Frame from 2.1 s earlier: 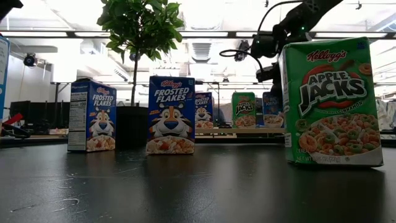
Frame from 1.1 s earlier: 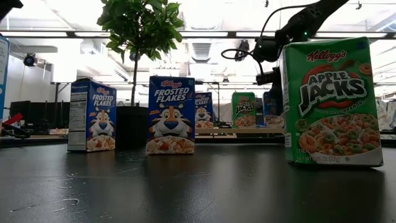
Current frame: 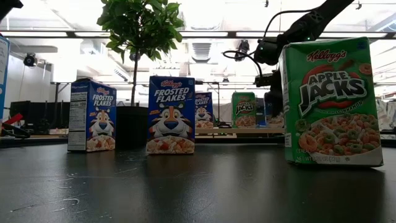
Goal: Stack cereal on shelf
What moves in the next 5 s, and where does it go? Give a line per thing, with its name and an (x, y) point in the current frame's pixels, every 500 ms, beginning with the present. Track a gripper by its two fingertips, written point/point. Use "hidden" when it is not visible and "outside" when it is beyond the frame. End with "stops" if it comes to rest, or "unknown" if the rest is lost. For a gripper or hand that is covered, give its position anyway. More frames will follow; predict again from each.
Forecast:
left gripper: outside outside outside outside outside outside outside (166, 44)/(155, 51) (167, 61)/(158, 66) (168, 79)/(161, 80) (171, 82)/(166, 83)
right gripper: (274, 118)/(272, 115) (277, 118)/(275, 116) (278, 118)/(276, 116) (279, 117)/(277, 115) (267, 78)/(267, 77) (255, 38)/(257, 40) (249, 33)/(251, 36) (248, 34)/(250, 37) (248, 38)/(250, 41) (249, 42)/(250, 45) (249, 43)/(251, 46)

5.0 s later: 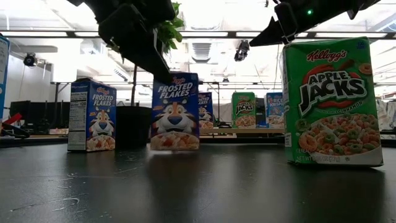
blue Frosted Flakes box: (175, 111) (199, 70) (210, 72) (212, 97) (207, 103) stops
left gripper: (171, 82)/(166, 83) (193, 48)/(189, 49) (205, 55)/(200, 55) (210, 81)/(205, 80) (208, 86)/(204, 85) (212, 75)/(204, 74) outside outside outside outside outside
right gripper: (249, 43)/(251, 46) (249, 43)/(251, 46) (249, 43)/(251, 46) (249, 44)/(251, 47) (249, 44)/(251, 47) (249, 44)/(251, 48) (241, 45)/(243, 48) (221, 55)/(223, 58) (208, 67)/(210, 69) (206, 76)/(208, 76) (208, 84)/(208, 83)

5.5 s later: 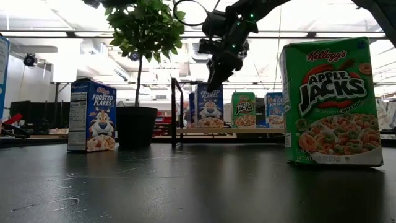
blue Frosted Flakes box: (209, 105) (202, 103) (200, 108) stops
right gripper: (209, 92)/(209, 89) (204, 90)/(204, 87) (199, 97)/(200, 95) (200, 91)/(202, 90) (210, 97)/(212, 98) (220, 103)/(222, 105) (212, 99)/(214, 100) (213, 98)/(215, 99) (209, 95)/(211, 96) (207, 89)/(209, 91) (209, 75)/(212, 76)

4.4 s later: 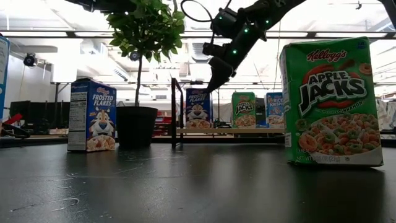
green Apple Jacks box: (330, 103) (330, 103) (330, 103) (330, 103) (330, 103) (330, 103) (330, 103) (322, 101) (289, 97) (255, 94) (242, 98)
right gripper: (206, 92)/(208, 94) (209, 77)/(211, 79) (221, 62)/(222, 64) (270, 45)/(267, 44) (319, 27)/(312, 24) (337, 44)/(322, 51) (345, 65)/(328, 62) (335, 64)/(327, 63) (299, 71)/(295, 69) (263, 77)/(262, 75) (247, 87)/(249, 83)

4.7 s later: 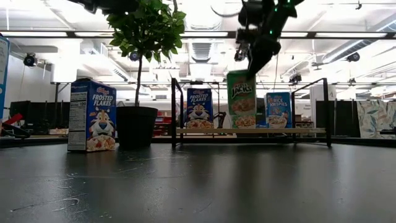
green Apple Jacks box: (241, 92) (242, 102) (242, 107) (241, 107) (241, 107) (242, 108) (243, 108) (243, 108) (246, 108) stops
right gripper: (248, 80)/(249, 77) (247, 91)/(248, 88) (248, 97)/(249, 93) (244, 85)/(245, 83) (236, 79)/(238, 79) (243, 86)/(244, 86) (242, 87)/(244, 87) (232, 84)/(234, 85) (235, 89)/(237, 89) (236, 87)/(238, 87) (242, 51)/(245, 52)

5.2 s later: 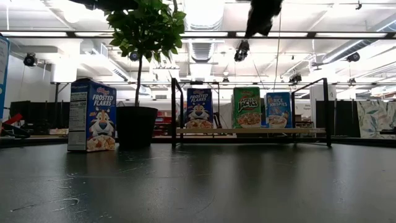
light blue Rice Krispies box: hidden hidden hidden hidden hidden hidden hidden hidden (287, 84) (283, 96) (282, 105)
right gripper: (245, 37)/(247, 38) outside outside outside outside outside outside outside (285, 69)/(283, 66) (282, 83)/(280, 80) (281, 92)/(279, 89)

